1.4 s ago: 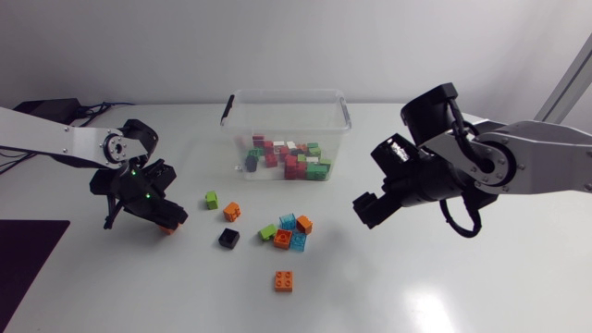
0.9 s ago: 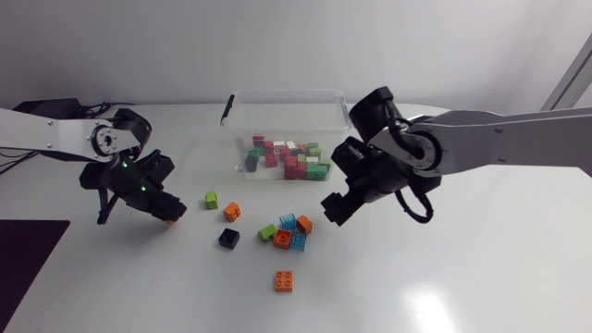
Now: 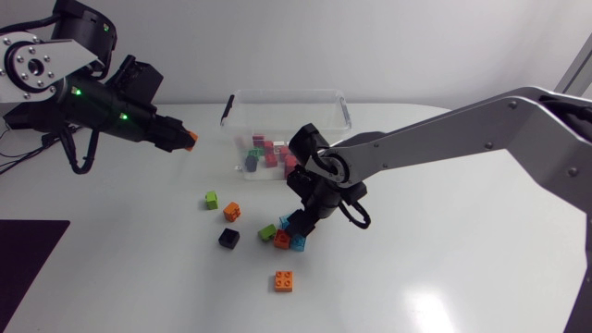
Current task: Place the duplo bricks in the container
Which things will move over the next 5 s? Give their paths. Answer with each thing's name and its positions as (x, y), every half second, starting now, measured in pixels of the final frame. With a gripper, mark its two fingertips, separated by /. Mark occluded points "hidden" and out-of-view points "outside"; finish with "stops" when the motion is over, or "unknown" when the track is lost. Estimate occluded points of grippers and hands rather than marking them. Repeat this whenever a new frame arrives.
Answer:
orange duplo brick: (188, 140) (217, 143) (247, 146) (267, 149) (272, 150) stops
orange duplo brick: hidden hidden hidden (323, 139) (314, 126) (308, 123) (308, 135) (307, 147) (307, 154) stops
lime green duplo brick: (211, 200) (211, 200) (211, 200) (211, 200) (211, 200) (211, 200) (211, 200) (211, 200) (210, 197) (209, 189) (228, 136)
translucent blue duplo brick: (298, 241) (298, 241) (298, 241) (298, 241) (298, 241) (298, 241) (298, 241) (298, 241) (298, 241) (298, 241) (306, 227)
robot's left gripper: (183, 144)/(194, 149) (216, 113)/(227, 116) (252, 98)/(263, 100) (210, 70)/(243, 75) (178, 115)/(209, 132) (194, 155)/(211, 182) (201, 175)/(208, 204) (208, 187)/(212, 212) (215, 200)/(216, 209) (211, 188)/(211, 199) (218, 147)/(221, 158)
robot's right gripper: (300, 234)/(315, 220) (302, 226)/(308, 220) (318, 176)/(326, 171) (321, 117)/(330, 113) (307, 104)/(314, 100) (297, 112)/(323, 99) (291, 160)/(322, 134) (307, 214)/(330, 182) (306, 253)/(319, 219) (300, 265)/(309, 232) (296, 253)/(301, 238)

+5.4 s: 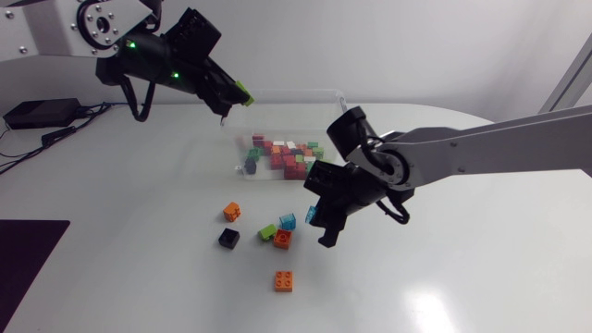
lime green duplo brick: (242, 93) (275, 119) (308, 144) (314, 149) (314, 149) (320, 145) (323, 143) hidden hidden hidden hidden
translucent blue duplo brick: (313, 216) (316, 160) (319, 105) (306, 89) (305, 118) (277, 152) (261, 172) stops
orange duplo brick: (231, 212) (231, 212) (231, 212) (231, 212) (231, 212) (231, 212) (231, 212) (228, 200) (226, 181) hidden hidden
translucent blue duplo brick: (288, 222) (288, 222) (288, 222) (288, 222) (288, 222) (288, 222) (288, 222) (288, 222) (289, 219) (293, 213) (297, 206)
robot's left gripper: (241, 94)/(249, 103) (261, 74)/(271, 80) (218, 71)/(249, 83) (182, 100)/(219, 115) (203, 166)/(234, 185) (216, 197)/(242, 214) (226, 208)/(239, 216) (229, 213)/(236, 217) (224, 158)/(231, 162) (220, 126)/(229, 131) (232, 83)/(241, 87)
robot's right gripper: (312, 229)/(316, 217) (322, 189)/(329, 178) (314, 115)/(325, 106) (302, 98)/(312, 92) (290, 104)/(312, 92) (302, 116)/(334, 97) (305, 189)/(332, 163) (284, 212)/(313, 194) (280, 230)/(308, 216) (285, 230)/(302, 222) (292, 213)/(304, 208)

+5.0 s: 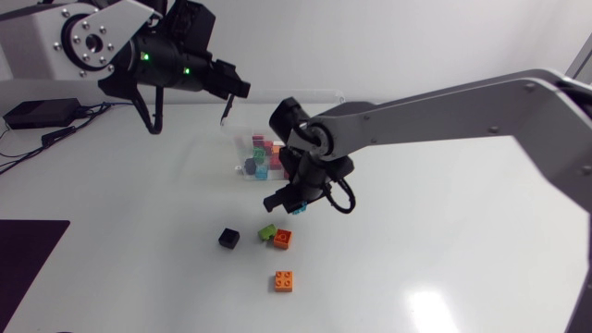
translucent blue duplo brick: (297, 206) hidden hidden hidden (302, 120) (310, 158) (311, 160) (311, 160) hidden hidden (311, 160)
black duplo brick: (228, 239) (228, 239) (228, 239) (228, 239) (228, 239) (228, 239) (227, 236) (223, 220) (224, 180) (236, 126) (266, 99)
dark orange duplo brick: (282, 239) (282, 239) (282, 239) (282, 239) (282, 239) (282, 239) (282, 239) (282, 239) (282, 239) (286, 233) (307, 204)
robot's left gripper: (232, 83)/(241, 87) (257, 84)/(266, 87) (221, 83)/(253, 92) (186, 135)/(221, 152) (203, 189)/(234, 210) (211, 224)/(239, 243) (220, 237)/(236, 247) (219, 218)/(229, 225) (212, 176)/(224, 183) (224, 117)/(237, 123) (255, 96)/(266, 100)
robot's right gripper: (292, 213)/(304, 208) (312, 154)/(326, 150) (324, 113)/(338, 109) (304, 95)/(317, 92) (288, 107)/(313, 100) (308, 115)/(344, 104) (319, 204)/(346, 176) (301, 264)/(314, 228) (280, 254)/(291, 223) (280, 250)/(285, 237) (305, 213)/(310, 202)

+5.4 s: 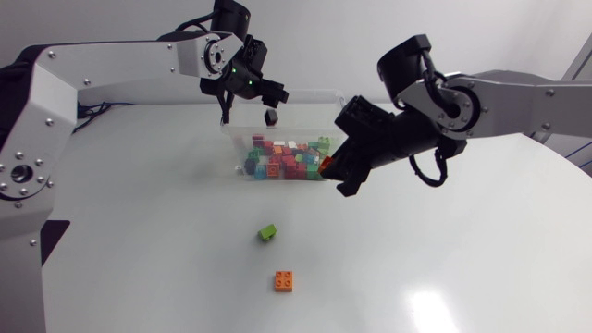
black duplo brick: (271, 117) (270, 147) (266, 154) stops
dark orange duplo brick: (327, 167) (327, 117) (314, 95) (300, 142) stops
lime green duplo brick: (267, 232) (267, 232) (267, 232) (267, 232) (267, 232) hidden hidden (254, 209) (235, 189) (241, 166) (246, 142)
light orange duplo brick: (283, 281) (283, 281) (283, 281) (283, 281) (283, 281) (283, 281) (283, 281) (283, 281) (283, 281) (292, 245) (302, 209)
robot's left gripper: (258, 95)/(279, 102) (224, 91)/(258, 103) (219, 142)/(250, 164) (236, 190)/(259, 223) (246, 206)/(266, 243) (254, 223)/(271, 258) (261, 224)/(272, 244) (250, 212)/(256, 221) (230, 190)/(237, 198) (218, 149)/(224, 155) (236, 112)/(242, 116)
robot's right gripper: (322, 180)/(328, 170) (323, 109)/(332, 102) (307, 104)/(316, 98) (307, 111)/(332, 95) (338, 142)/(369, 119) (344, 180)/(375, 151) (337, 209)/(365, 174) (316, 270)/(331, 226) (288, 299)/(294, 255) (281, 298)/(284, 267) (294, 278)/(296, 264)

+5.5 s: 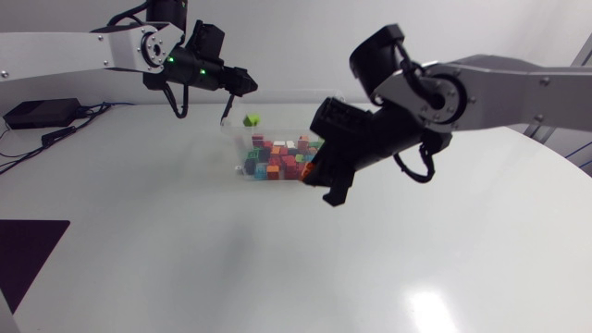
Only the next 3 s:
lime green duplo brick: (252, 119) (251, 135) (250, 150) stops
light orange duplo brick: (311, 173) hidden hidden (295, 147) stops
robot's left gripper: (244, 87)/(260, 92) (229, 64)/(261, 75) (193, 48)/(234, 63) (137, 56)/(184, 76) (85, 86)/(138, 108) (43, 121)/(105, 144) (51, 166)/(112, 183)
robot's right gripper: (304, 186)/(309, 174) (303, 85)/(313, 77) (289, 89)/(305, 80) (327, 86)/(358, 69) (418, 85)/(463, 66) (472, 127)/(530, 109) (478, 169)/(538, 156)

